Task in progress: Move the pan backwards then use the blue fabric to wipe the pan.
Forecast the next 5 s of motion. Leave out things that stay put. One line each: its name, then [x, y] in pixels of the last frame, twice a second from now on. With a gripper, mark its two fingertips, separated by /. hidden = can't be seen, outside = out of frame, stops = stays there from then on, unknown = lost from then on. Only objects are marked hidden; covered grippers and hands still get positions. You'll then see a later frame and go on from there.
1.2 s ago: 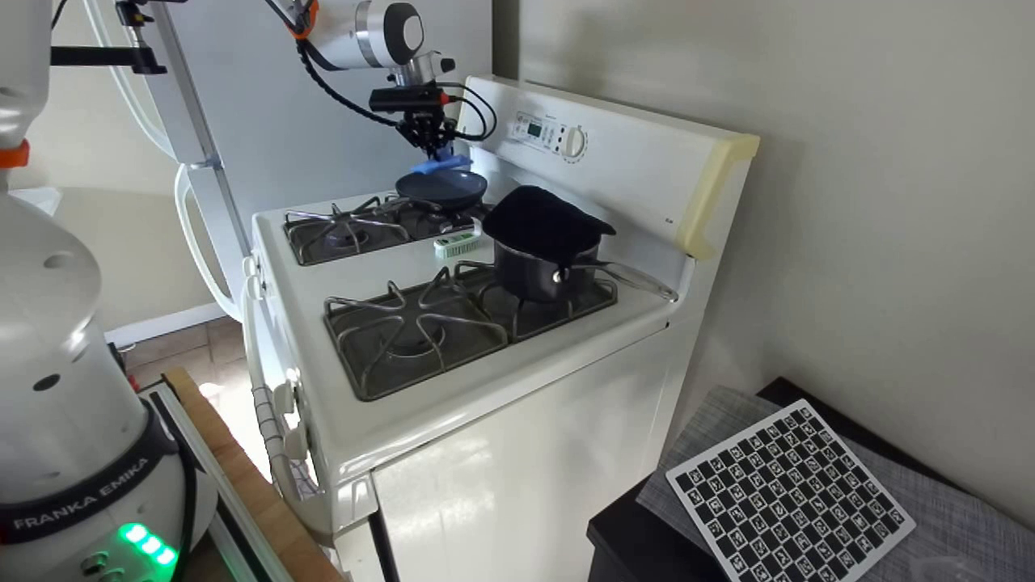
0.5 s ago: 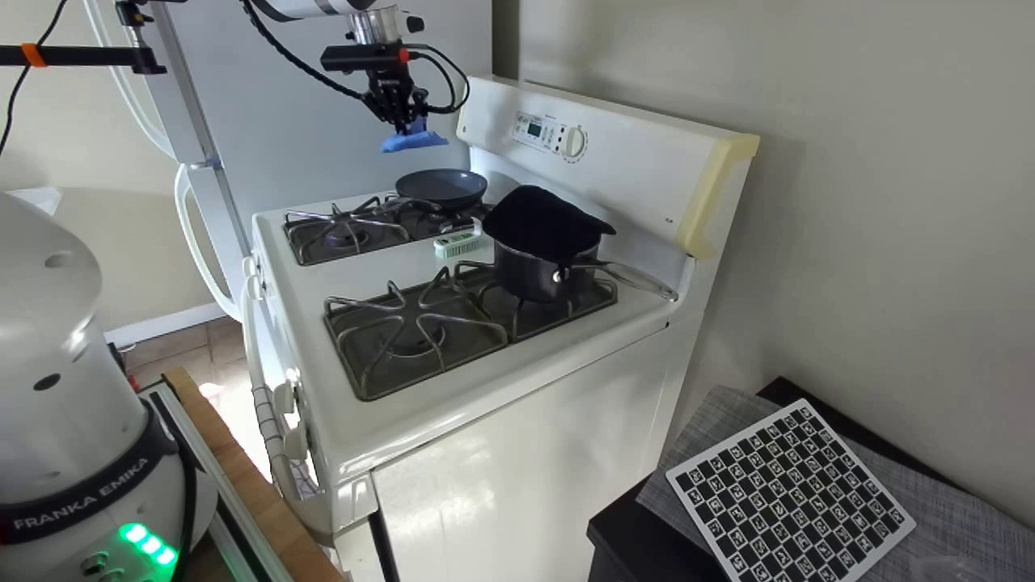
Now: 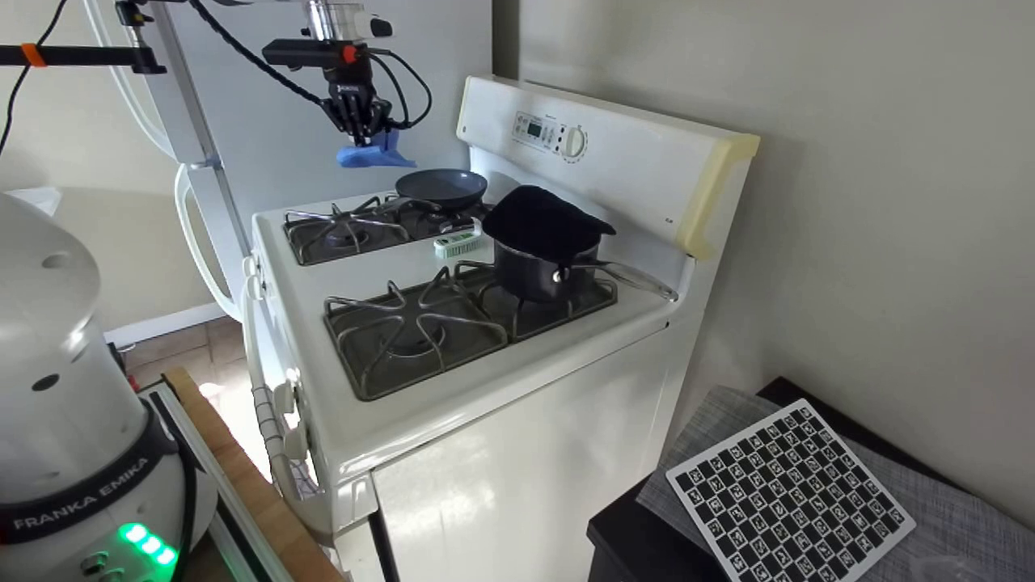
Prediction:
blue cloth: [375, 155] [350, 187] [338, 213] [347, 232] [348, 246] [345, 255] [345, 265] [344, 276] stops
gripper: [369, 156]/[369, 156] [337, 188]/[337, 188] [321, 218]/[321, 218] [338, 235]/[338, 235] [340, 242]/[340, 242] [336, 251]/[336, 251] [335, 262]/[335, 262] [343, 267]/[330, 261] [355, 256]/[320, 239] [341, 236]/[305, 217] [360, 192]/[322, 181]

